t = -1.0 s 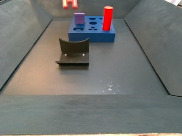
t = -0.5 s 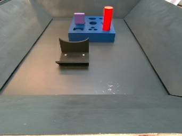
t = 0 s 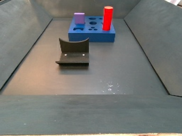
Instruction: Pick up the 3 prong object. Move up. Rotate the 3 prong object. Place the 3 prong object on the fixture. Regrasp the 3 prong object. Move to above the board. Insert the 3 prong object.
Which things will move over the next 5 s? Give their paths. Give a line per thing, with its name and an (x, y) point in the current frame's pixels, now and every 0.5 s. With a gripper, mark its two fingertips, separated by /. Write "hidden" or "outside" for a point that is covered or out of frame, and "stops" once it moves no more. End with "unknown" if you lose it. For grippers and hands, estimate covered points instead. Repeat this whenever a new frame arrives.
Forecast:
gripper: outside outside outside outside outside outside outside outside outside outside (87, 2)/outside

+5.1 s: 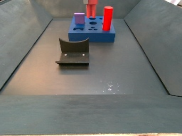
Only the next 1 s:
red 3 prong object: (92, 5) (91, 8) (92, 14)
gripper: (87, 2)/(91, 0) (86, 7)/(91, 4) (88, 13)/(92, 11)

